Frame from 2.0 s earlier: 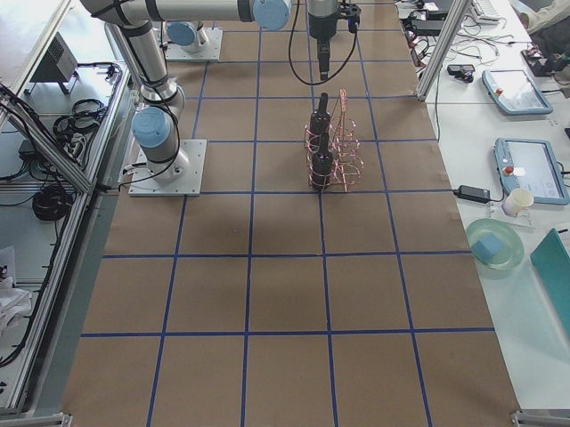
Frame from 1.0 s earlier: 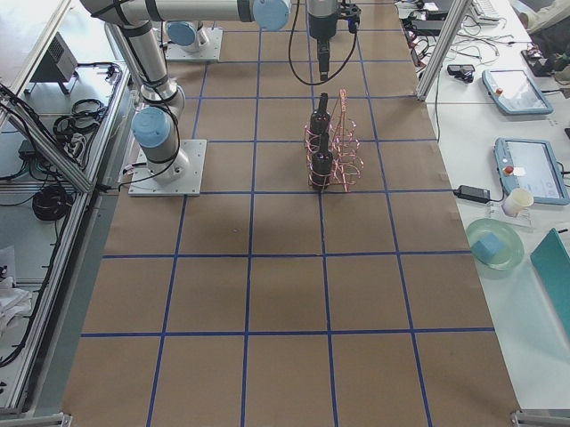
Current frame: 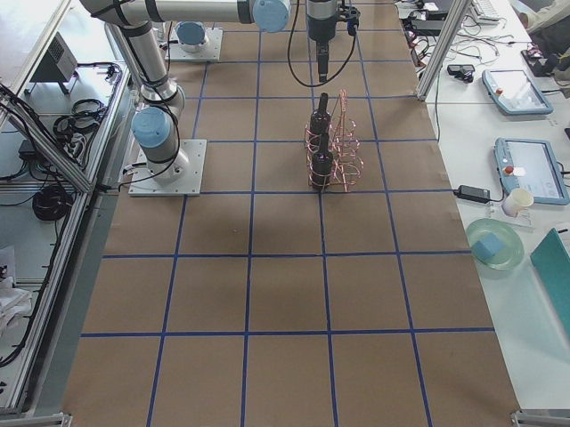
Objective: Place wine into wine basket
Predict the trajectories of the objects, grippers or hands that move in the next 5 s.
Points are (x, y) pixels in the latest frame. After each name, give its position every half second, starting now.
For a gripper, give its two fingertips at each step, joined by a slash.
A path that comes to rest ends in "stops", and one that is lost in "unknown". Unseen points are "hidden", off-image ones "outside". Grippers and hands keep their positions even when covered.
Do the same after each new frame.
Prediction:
dark wine bottle: hidden hidden hidden hidden hidden (303, 24) (288, 39) (288, 42) stops
robot's left gripper: outside outside outside outside outside outside/(305, 1) (286, 13)/(288, 17) (286, 17)/(287, 21) (295, 14)/(296, 18) (290, 17)/(291, 22) (290, 20)/(291, 24)

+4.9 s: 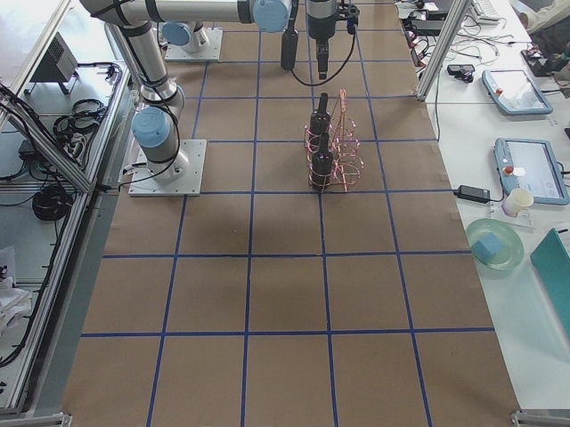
robot's left gripper: (290, 20)/(291, 24) (291, 14)/(294, 22) outside outside outside outside stops
robot's right gripper: (322, 60)/(322, 79) (322, 60)/(322, 79) (322, 60)/(322, 79) (317, 49)/(317, 67) (300, 20)/(296, 37) (287, 5)/(281, 19) (285, 2)/(279, 16) (291, 5)/(285, 19) (292, 5)/(286, 19) (295, 11)/(290, 24) (296, 17)/(292, 28)

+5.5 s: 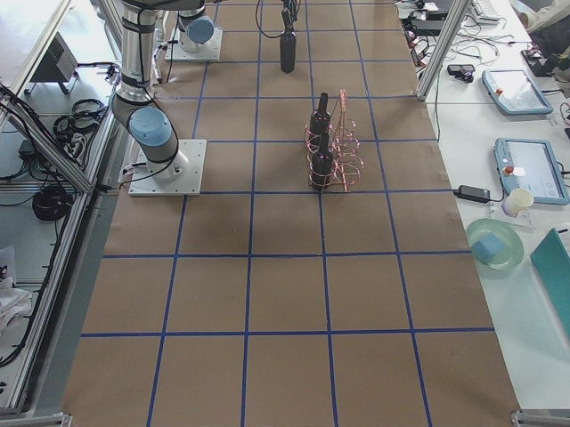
robot's right gripper: (295, 21)/(291, 30) (294, 22)/(291, 31) (292, 24)/(290, 28) (293, 22)/(292, 25) (295, 18)/(295, 20) (297, 14)/(295, 22) (292, 14)/(288, 28) (287, 18)/(284, 32) (285, 18)/(283, 30) (283, 19)/(281, 30) (281, 22)/(280, 28)

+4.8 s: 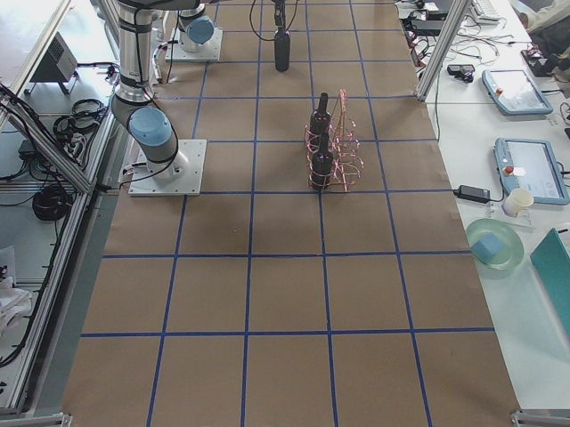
dark wine bottle: (281, 45) (281, 44) (281, 43) (283, 41) (286, 40) (288, 41) (290, 53) (293, 65) (300, 79) (312, 95) (325, 112)
robot's right gripper: (282, 21)/(281, 28) (281, 22)/(280, 28) (280, 21)/(279, 26) (281, 19)/(280, 24) (283, 16)/(283, 21) (288, 17)/(288, 22) (299, 26)/(299, 31) (295, 38)/(296, 44) (297, 55)/(299, 61) (311, 78)/(313, 85) (323, 88)/(325, 95)

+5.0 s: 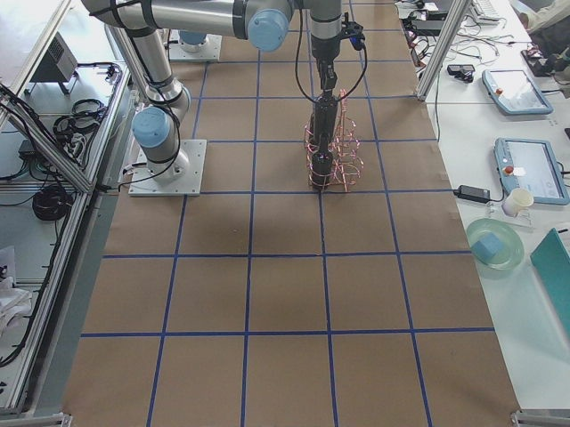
dark wine bottle: (326, 113) (326, 116) (325, 121) (325, 125) (324, 130) (324, 136) (323, 141) stops
robot's right gripper: (323, 89)/(326, 96) (324, 93)/(327, 100) (324, 98)/(328, 105) (324, 104)/(327, 111) (323, 109)/(326, 116) (323, 114)/(326, 122) (322, 119)/(325, 126) (323, 117)/(326, 127) (326, 85)/(330, 106) (306, 49)/(308, 68) (303, 44)/(304, 61)

